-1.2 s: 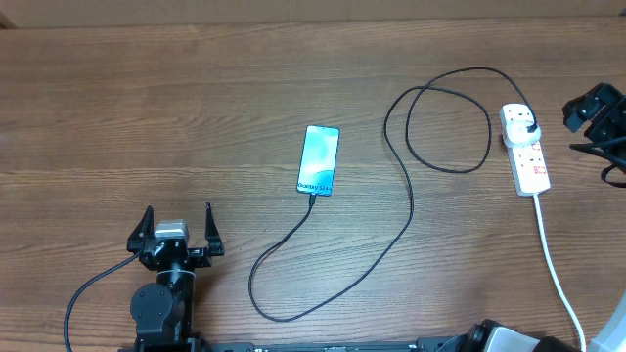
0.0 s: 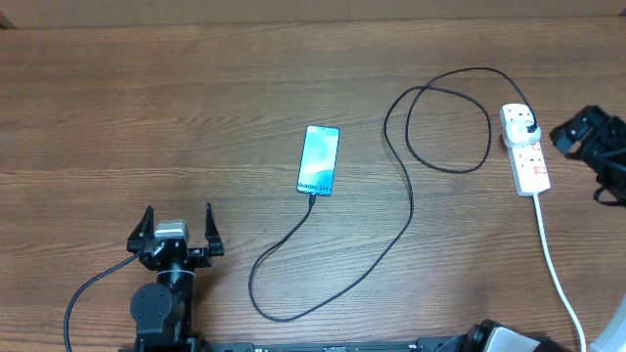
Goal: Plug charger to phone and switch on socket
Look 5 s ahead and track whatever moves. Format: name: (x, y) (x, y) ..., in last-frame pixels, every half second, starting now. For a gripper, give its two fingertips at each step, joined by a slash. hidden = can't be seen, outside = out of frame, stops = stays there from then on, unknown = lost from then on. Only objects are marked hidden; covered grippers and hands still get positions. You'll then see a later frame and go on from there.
robot's right gripper: (552, 139)/(602, 176) (557, 134)/(608, 171) (547, 85)/(601, 111) (489, 91)/(542, 100) (459, 117)/(512, 114) (454, 149)/(506, 140) (448, 175)/(499, 164) (439, 196)/(487, 188) (444, 199)/(493, 195) (437, 202)/(489, 193) (432, 205)/(485, 192)

